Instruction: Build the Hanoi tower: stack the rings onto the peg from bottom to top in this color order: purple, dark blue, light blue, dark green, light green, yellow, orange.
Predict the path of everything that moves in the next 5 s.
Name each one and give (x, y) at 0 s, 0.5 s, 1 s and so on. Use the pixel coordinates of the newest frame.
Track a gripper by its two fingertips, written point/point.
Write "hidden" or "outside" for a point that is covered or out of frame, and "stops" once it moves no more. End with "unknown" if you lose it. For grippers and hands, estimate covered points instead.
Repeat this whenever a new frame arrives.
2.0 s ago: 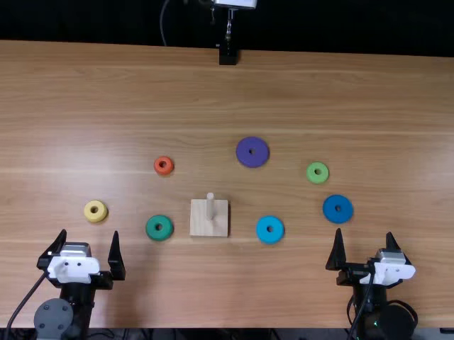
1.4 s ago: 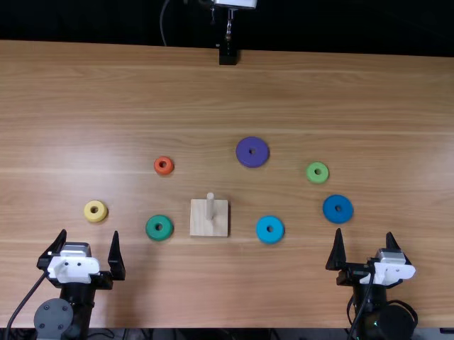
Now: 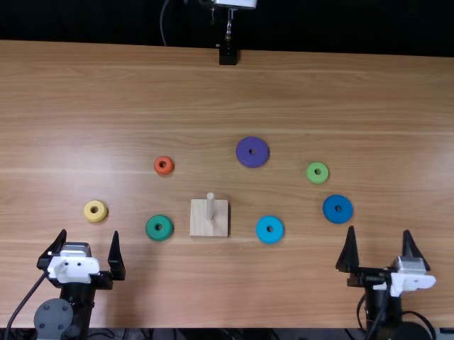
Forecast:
robot's right gripper: (351, 226)/(404, 229) (343, 188)/(400, 184) (295, 133)/(346, 122) (240, 136)/(282, 121) (229, 143)/(266, 129) (227, 146)/(263, 133) (230, 158)/(265, 145) stops

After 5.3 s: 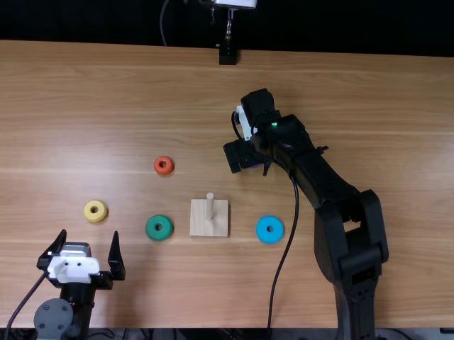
purple ring: (253, 152) (252, 154) (254, 157) (263, 148) (246, 165) (232, 174) (217, 183) (206, 189) (206, 189) (207, 191) (209, 195)
robot's right gripper: (229, 158)/(264, 145) (232, 156)/(261, 146) (233, 158)/(262, 147) (242, 154)/(275, 142) (228, 173)/(261, 155) (222, 191)/(254, 170) (204, 192)/(236, 167) (191, 204)/(223, 176) (191, 203)/(223, 176) (192, 205)/(223, 178) (194, 209)/(225, 182)

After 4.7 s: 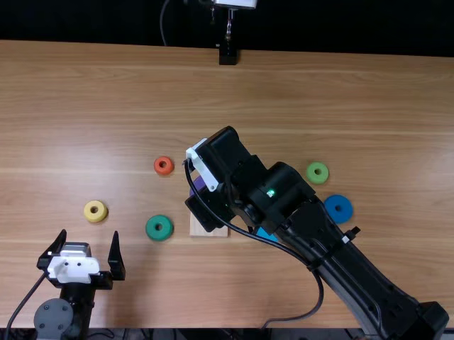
purple ring: (208, 192) (210, 196) (209, 195) (207, 192) (205, 188) (204, 189) (207, 193) (209, 195) (209, 196) (209, 198) (209, 220)

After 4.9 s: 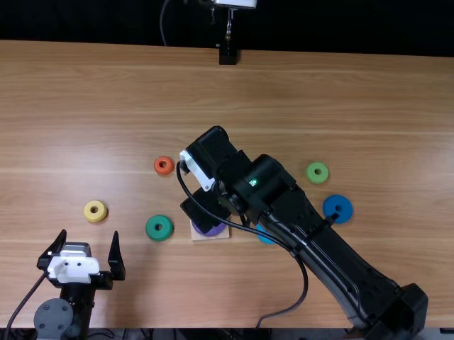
robot's right gripper: (191, 212)/(224, 181) (193, 188)/(232, 161) (265, 156)/(311, 146) (317, 182)/(361, 177) (318, 192)/(361, 187) (314, 203)/(354, 200) (320, 207)/(360, 206) (319, 204)/(359, 203) (318, 203)/(358, 201) (318, 202)/(357, 201) (322, 203)/(353, 202)

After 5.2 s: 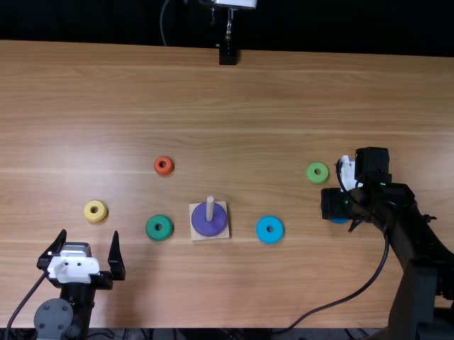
dark blue ring: (339, 209) (339, 207) (321, 212) hidden hidden hidden (214, 192) (209, 187) (210, 190) (209, 193) (206, 196)
robot's right gripper: (323, 203)/(352, 202) (324, 199)/(352, 198) (299, 208)/(328, 202) (264, 198)/(292, 182) (232, 203)/(259, 181) (204, 201)/(232, 177) (197, 203)/(225, 178) (190, 195)/(217, 171) (192, 199)/(219, 175) (190, 201)/(217, 177) (186, 204)/(212, 180)

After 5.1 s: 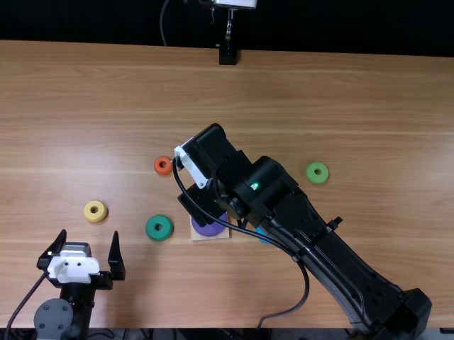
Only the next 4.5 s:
dark blue ring: (206, 196) (206, 196) (206, 196) (208, 199) (211, 203) (211, 213) (211, 222) stops
robot's right gripper: (186, 204)/(212, 180) (186, 205)/(212, 181) (186, 205)/(212, 181) (191, 211)/(217, 187) (192, 211)/(218, 187) (191, 211)/(224, 181) (201, 178)/(240, 152) (245, 150)/(288, 133) (252, 197)/(293, 190) (254, 213)/(295, 207)

